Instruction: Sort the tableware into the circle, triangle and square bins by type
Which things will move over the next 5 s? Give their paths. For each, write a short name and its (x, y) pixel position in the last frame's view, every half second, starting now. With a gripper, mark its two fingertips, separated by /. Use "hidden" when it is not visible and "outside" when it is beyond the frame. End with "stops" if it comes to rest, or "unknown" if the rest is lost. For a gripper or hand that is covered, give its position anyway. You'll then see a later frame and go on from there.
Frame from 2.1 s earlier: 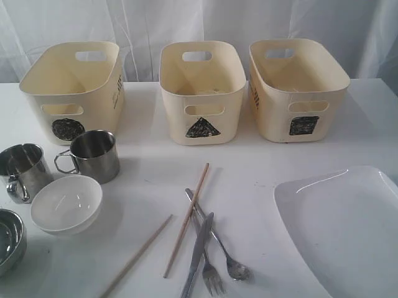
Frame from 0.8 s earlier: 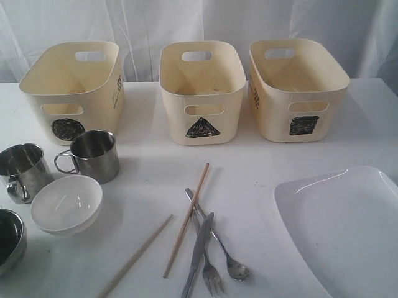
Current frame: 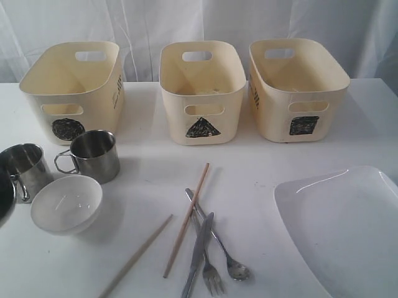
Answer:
steel bowl: (1, 197) hidden (50, 29) (66, 79) (73, 98) (73, 101) (73, 101) (73, 101) (73, 101) (73, 101) hidden
steel mug: (25, 173) (25, 173) (25, 173) (25, 173) (25, 173) (24, 175) (22, 177) (21, 179) hidden (45, 51) (58, 58)
robot's left gripper: outside outside (24, 10)/(31, 11) (33, 29)/(57, 26) outside outside outside/(22, 143) (7, 178)/(18, 177) outside outside (19, 42)/(48, 36)

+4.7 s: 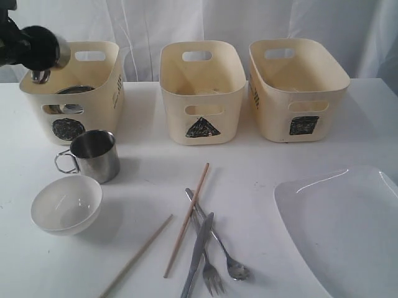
steel mug: (45, 51) (67, 63) (90, 76) stops
white bowl: (67, 204) (67, 204) (67, 204) (65, 205) (54, 171) (26, 29) hidden (57, 59) (55, 87) (59, 93) (62, 99)
robot's left gripper: (30, 32)/(41, 32) (2, 37)/(33, 29) outside (32, 201)/(57, 203) (42, 186)/(46, 186) outside outside (35, 47)/(39, 46) (24, 49)/(50, 46) (11, 105)/(43, 102) (64, 133)/(90, 131)

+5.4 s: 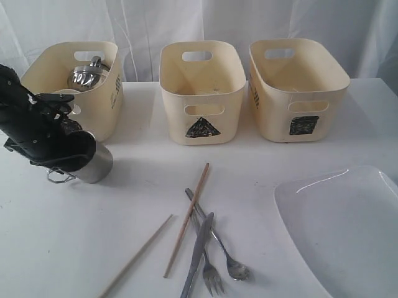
steel mug: (85, 158) (49, 94) hidden (88, 60) (78, 90) (72, 106) stops
robot's left gripper: (69, 168)/(89, 167) (40, 121)/(52, 122) outside (72, 46)/(82, 48) (65, 55)/(91, 60) (13, 17)/(24, 20) outside outside outside outside outside

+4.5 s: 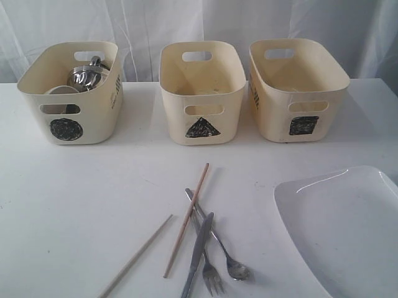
robot's right gripper: outside outside outside outside outside outside (371, 248)/(371, 248) (204, 197)/(204, 197) (211, 153)/(211, 153) (193, 250)/(200, 232) (179, 158)/(204, 158)

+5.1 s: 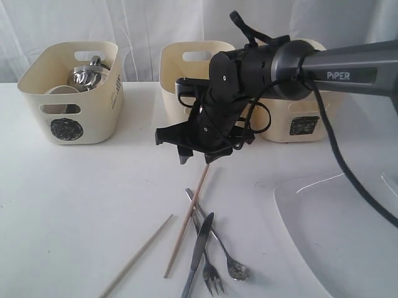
wooden chopstick: (187, 220) (186, 221) (207, 220) (197, 161) (186, 102) (210, 36) (204, 81) (205, 107) hidden hidden (205, 107)
robot's right gripper: (180, 159)/(205, 159) (184, 177)/(207, 177) (192, 180)/(199, 180) (177, 174)/(181, 175) (168, 47)/(171, 47) outside (212, 20)/(229, 24) (184, 58)/(203, 57) outside/(80, 275) outside/(92, 291) outside/(105, 293)

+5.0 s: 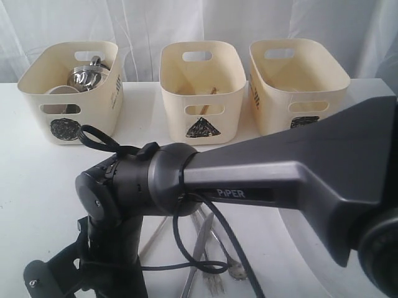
wooden chopstick: (137, 259) (146, 258) (120, 133) (109, 38) (154, 65) (199, 91) hidden hidden hidden hidden hidden
steel knife: (197, 256) (198, 256) (198, 256) (198, 256) (198, 256) (198, 256) (198, 256) (198, 256) (198, 256) (190, 256) (184, 256)
robot's right gripper: outside/(105, 293) (117, 289)/(114, 285) (70, 177)/(68, 172) (116, 31)/(118, 26) (189, 36)/(192, 33) (205, 37)/(221, 26) (224, 131)/(225, 131) (198, 267)/(198, 267) (159, 280)/(194, 275) (166, 290)/(193, 291) (180, 290)/(205, 288)

